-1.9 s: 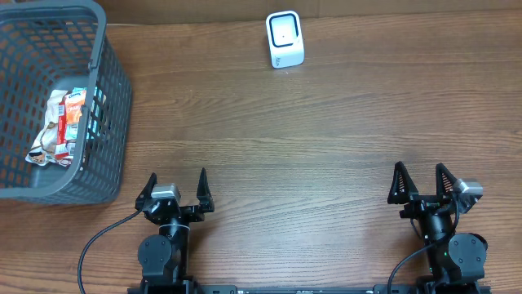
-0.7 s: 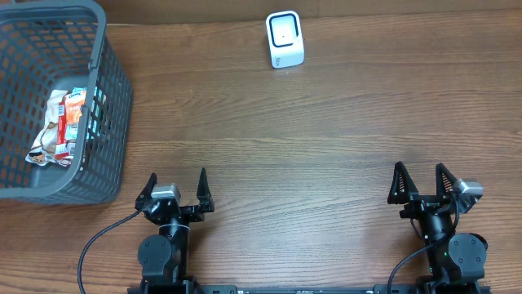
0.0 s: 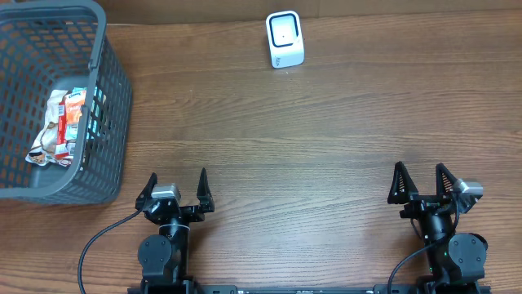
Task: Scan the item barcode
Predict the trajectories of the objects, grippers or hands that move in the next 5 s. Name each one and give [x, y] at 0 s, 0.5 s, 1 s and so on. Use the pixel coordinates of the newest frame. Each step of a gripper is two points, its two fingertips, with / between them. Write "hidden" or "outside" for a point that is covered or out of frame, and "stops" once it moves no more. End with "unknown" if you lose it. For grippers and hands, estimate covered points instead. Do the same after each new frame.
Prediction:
robot's left gripper: [158, 175]/[200, 171] [158, 175]/[200, 171] [158, 174]/[200, 171] [159, 170]/[203, 170] [160, 175]/[207, 181] [166, 181]/[217, 198] [167, 159]/[216, 169] [161, 114]/[208, 115] [96, 64]/[152, 64] outside/[43, 71] [24, 121]/[65, 105]

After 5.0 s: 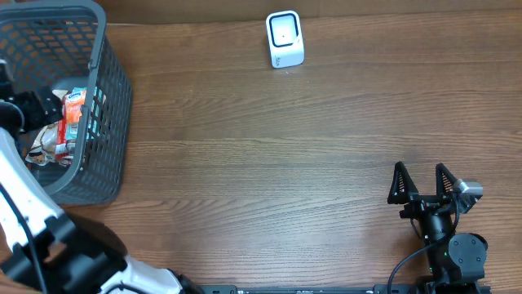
small orange pack: [75, 107] [75, 107] [75, 107] [76, 105] [75, 104] [70, 100] [26, 74] [39, 69] [152, 90] [287, 121] hidden
teal wipes packet: [81, 115] [81, 115] [81, 115] [81, 115] [81, 112] [77, 107] [36, 72] [49, 60] [168, 82] [296, 123] [351, 156]
jar with green lid: hidden hidden hidden hidden hidden hidden [46, 80] [72, 71] [183, 100] hidden hidden
robot's left gripper: [19, 120]/[61, 104] [55, 124]/[89, 113] [77, 128]/[109, 118] [80, 130]/[109, 123] [83, 126]/[101, 121] [80, 124]/[98, 119] [31, 91]/[55, 84] [49, 82]/[78, 75] [161, 101]/[187, 101] [277, 138]/[298, 144] [330, 164]/[348, 174]

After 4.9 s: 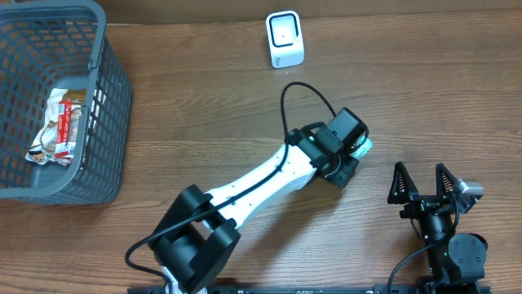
small orange pack: hidden hidden hidden hidden [356, 163] [356, 163] [357, 164] [357, 165] [358, 165] [356, 163] [348, 150]
teal wipes packet: [348, 154] [360, 163] [359, 166] [359, 165] [358, 165] [358, 165] [358, 165] [358, 165] [359, 166] [360, 165] [351, 158]
robot's left gripper: [328, 162]/[347, 172] [341, 169]/[359, 179] [337, 161]/[372, 180] [343, 142]/[379, 160] [348, 153]/[361, 161] [341, 148]/[350, 152] [349, 163]/[355, 166] [345, 161]/[357, 167] [343, 166]/[356, 172] [347, 166]/[347, 166] [340, 152]/[340, 153]

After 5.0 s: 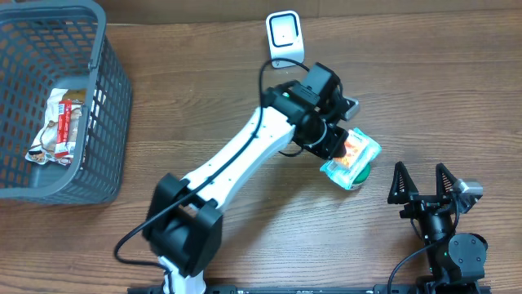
small orange pack: [348, 150] [321, 145] hidden [270, 158] [269, 163] stops
robot's left gripper: [340, 152]/[340, 153] [310, 148]/[310, 148] [265, 144]/[265, 144] [264, 164]/[264, 164] [262, 169]/[262, 169] [262, 169]/[267, 170] [260, 169]/[271, 172] [261, 157]/[285, 161] [262, 170]/[280, 171] [260, 172]/[280, 174] [262, 145]/[287, 146]

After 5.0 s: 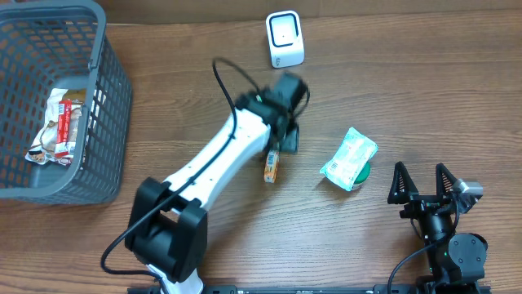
teal wipes packet: [349, 158] [349, 158] [350, 158] [338, 141] [315, 148] [309, 165] [308, 174] stops
robot's left gripper: [262, 145]/[287, 146] [308, 136]/[332, 143] [334, 162]/[340, 164] [330, 151]/[330, 151] [302, 149]/[302, 149] [297, 171]/[309, 171] [296, 155]/[310, 155] [256, 152]/[285, 155] [255, 139]/[282, 142] [156, 44]/[208, 39] outside/[44, 42]

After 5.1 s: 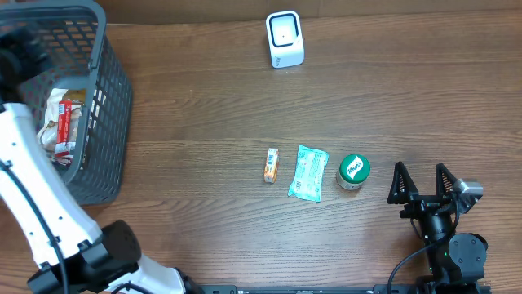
white and brown snack pouch: [60, 127] [60, 127] [60, 127] [60, 127] [60, 127] [60, 126] [34, 84] [51, 92] [126, 104] [206, 139] [229, 171]
red stick packet: [62, 129] [62, 129] [62, 129] [64, 126] [65, 124] [65, 122] [33, 93] [51, 105] [122, 117] [200, 148] [225, 176]
robot's left gripper: outside/[24, 53] [2, 114]/[45, 92] [47, 135]/[84, 121] [59, 139]/[94, 127] [72, 138]/[89, 131] [78, 134]/[79, 133] [31, 89]/[33, 88] [34, 90]/[35, 89] [134, 101]/[136, 101] [220, 145]/[222, 145] [230, 177]/[231, 176]

